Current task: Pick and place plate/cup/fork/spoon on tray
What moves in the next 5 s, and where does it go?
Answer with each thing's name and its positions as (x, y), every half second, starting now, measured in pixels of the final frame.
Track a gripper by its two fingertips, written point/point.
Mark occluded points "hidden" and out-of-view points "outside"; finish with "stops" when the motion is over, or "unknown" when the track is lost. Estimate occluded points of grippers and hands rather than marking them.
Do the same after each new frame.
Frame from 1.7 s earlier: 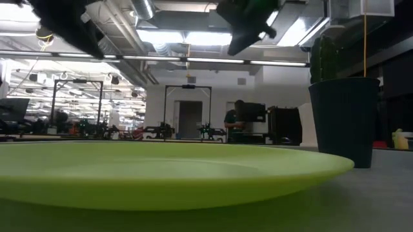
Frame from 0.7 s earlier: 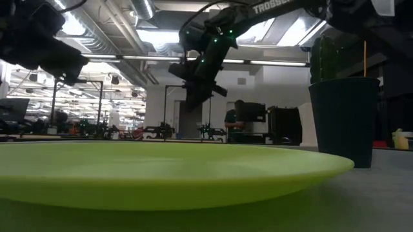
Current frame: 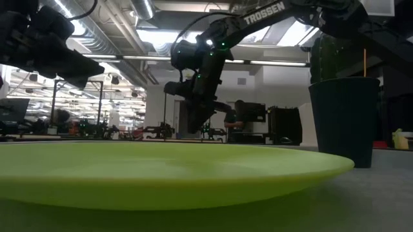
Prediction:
right gripper: (189, 132)/(194, 133) (189, 142)/(194, 143) (192, 146)/(197, 148) (200, 148)/(205, 149) (206, 148)/(211, 150) (206, 148)/(211, 150) (204, 148)/(210, 150) (202, 149)/(207, 151) (200, 151)/(204, 152) (200, 150)/(205, 151) (200, 137)/(205, 138)

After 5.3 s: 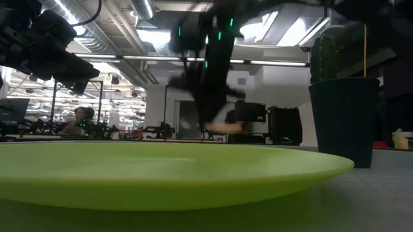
metal fork with wooden handle: (213, 128) (232, 61) (334, 59) (376, 114) (380, 161) (385, 171) stops
right gripper: (201, 129)/(205, 130) (214, 59)/(219, 61) (320, 63)/(330, 63) (389, 118)/(400, 120) (406, 162)/(411, 166) (398, 156)/(412, 153) (298, 87)/(319, 87) (245, 62)/(260, 63) (258, 94)/(268, 92) (271, 139)/(281, 139) (274, 153)/(286, 153)

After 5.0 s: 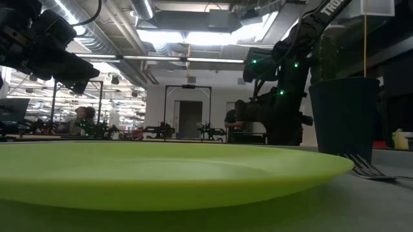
metal spoon: hidden hidden hidden hidden (265, 37) (306, 74) (356, 121) (397, 159) (396, 160) (398, 162) (399, 164)
right gripper: (274, 153)/(286, 153) (277, 154)/(284, 154) (273, 123)/(279, 124) (267, 83)/(272, 86) (261, 44)/(266, 48) outside outside outside outside outside outside

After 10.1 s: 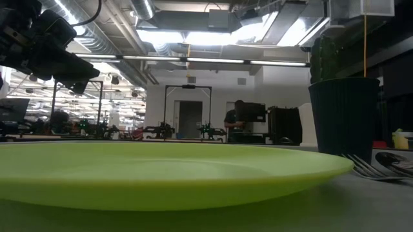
right gripper: outside outside outside outside outside outside outside outside outside (53, 72)/(61, 79) (179, 76)/(185, 80)

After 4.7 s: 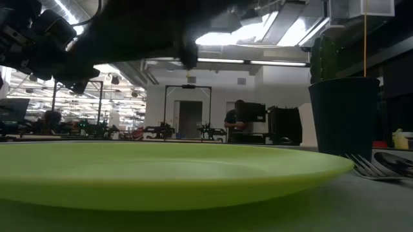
dark ribbed cup: (345, 122) (345, 122) (363, 119) (359, 120) (347, 122) (347, 122) (345, 122) (333, 122) (322, 120) stops
right gripper: (53, 72)/(61, 79) (241, 79)/(247, 81) (298, 89)/(303, 93) (316, 88)/(325, 91) (331, 88)/(344, 91) (351, 98)/(364, 99) (364, 106)/(377, 107) (345, 106)/(358, 108) (337, 90)/(350, 94) (336, 79)/(344, 84) (332, 66)/(338, 72)

